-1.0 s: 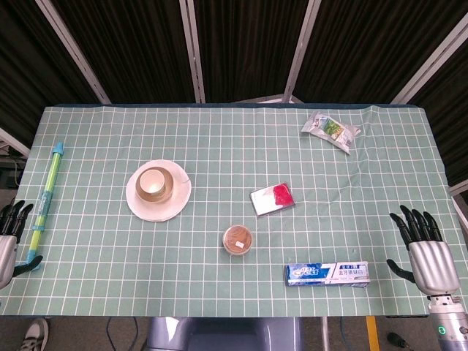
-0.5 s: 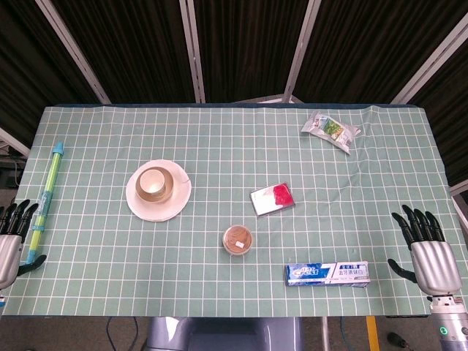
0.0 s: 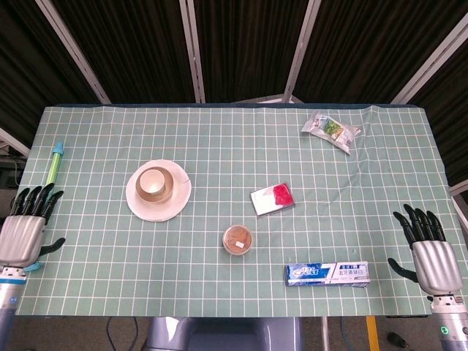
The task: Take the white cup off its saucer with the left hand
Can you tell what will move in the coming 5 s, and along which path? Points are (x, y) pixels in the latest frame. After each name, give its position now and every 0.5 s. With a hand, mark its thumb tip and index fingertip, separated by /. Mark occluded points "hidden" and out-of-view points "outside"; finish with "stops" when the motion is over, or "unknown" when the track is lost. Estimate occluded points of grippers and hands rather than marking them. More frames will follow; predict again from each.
white paper cup: (152, 182) (152, 182) (152, 182) (151, 182) (150, 181) (138, 203) (127, 234) (126, 245) (130, 242) (131, 238) (131, 238)
left robot hand: (64, 239)/(63, 192) (105, 205)/(107, 188) (130, 196)/(134, 183) (141, 194)/(144, 183) (141, 195)/(144, 188) (128, 218)/(131, 211) (115, 250)/(119, 244) (115, 260)/(118, 254) (119, 258)/(126, 245) (113, 253)/(123, 223) (101, 247)/(107, 209)
right robot hand: (388, 259)/(393, 212) (388, 258)/(394, 211) (391, 257)/(400, 209) (395, 255)/(405, 208) (395, 255)/(406, 207) (395, 255)/(405, 208) (391, 256)/(400, 209) stops

